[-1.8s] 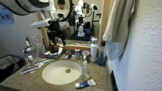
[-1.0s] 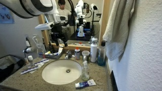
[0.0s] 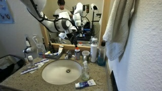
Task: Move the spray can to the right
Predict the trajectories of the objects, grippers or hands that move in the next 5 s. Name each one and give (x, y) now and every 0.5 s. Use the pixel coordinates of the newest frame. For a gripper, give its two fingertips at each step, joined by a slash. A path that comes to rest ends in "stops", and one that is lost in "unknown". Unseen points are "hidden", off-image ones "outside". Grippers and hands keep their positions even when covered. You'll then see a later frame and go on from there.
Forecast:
spray can with orange cap: (77, 54) (77, 54) (77, 54) (77, 54) (77, 54) (77, 54) (77, 54) (77, 53) (77, 53) (77, 51) (76, 48)
gripper: (76, 47)/(73, 44) (80, 49)/(77, 46) (80, 49)/(78, 46) (80, 50)/(78, 47) (79, 50)/(77, 47) (78, 51)/(76, 47) (78, 51)/(76, 48) (78, 51)/(77, 49) (78, 51)/(77, 49) (77, 48)/(76, 46) (76, 45)/(75, 43)

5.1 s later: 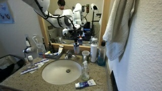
spray can with orange cap: (76, 47) (78, 46) (82, 47) (87, 50) (90, 53) (93, 55) (94, 56) (95, 59) (95, 61) stops
gripper: (77, 44)/(76, 43) (77, 42)/(77, 40) (81, 43)/(81, 40) (86, 46)/(86, 44) (89, 50)/(89, 47) (92, 50)/(92, 47) (94, 52)/(94, 49) (95, 56)/(95, 53) (94, 58)/(95, 55) (94, 58)/(95, 55) (94, 59)/(95, 53)

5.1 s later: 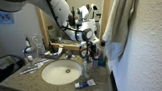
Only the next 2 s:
gripper: (94, 59)/(95, 53) (93, 58)/(94, 52) (90, 56)/(91, 51) (87, 55)/(88, 50) (82, 49)/(81, 44)

